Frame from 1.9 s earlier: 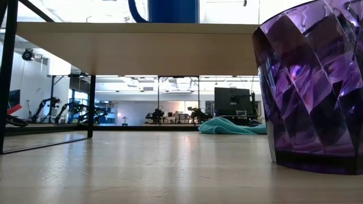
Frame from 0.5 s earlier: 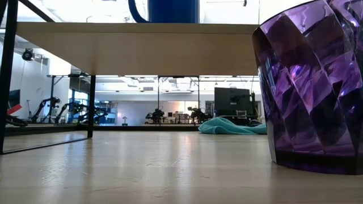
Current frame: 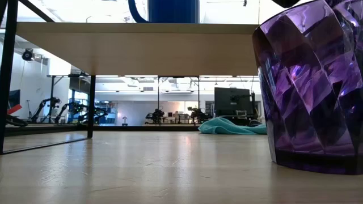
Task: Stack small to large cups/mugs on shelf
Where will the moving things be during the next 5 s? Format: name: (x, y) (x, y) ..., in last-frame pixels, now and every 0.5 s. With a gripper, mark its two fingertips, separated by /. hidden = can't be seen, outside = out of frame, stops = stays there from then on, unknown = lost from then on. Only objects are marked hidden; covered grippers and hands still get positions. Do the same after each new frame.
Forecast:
purple faceted cup: (319, 88) (319, 88) (321, 86) hidden (265, 3) (255, 8) (261, 10) stops
right gripper: outside (337, 31)/(362, 23) (347, 37)/(358, 31) outside outside outside outside outside outside outside outside

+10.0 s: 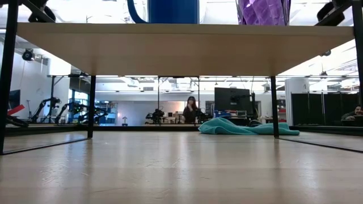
right gripper: outside outside outside (307, 13)/(315, 3) (306, 29)/(313, 23) (307, 35)/(313, 26) stops

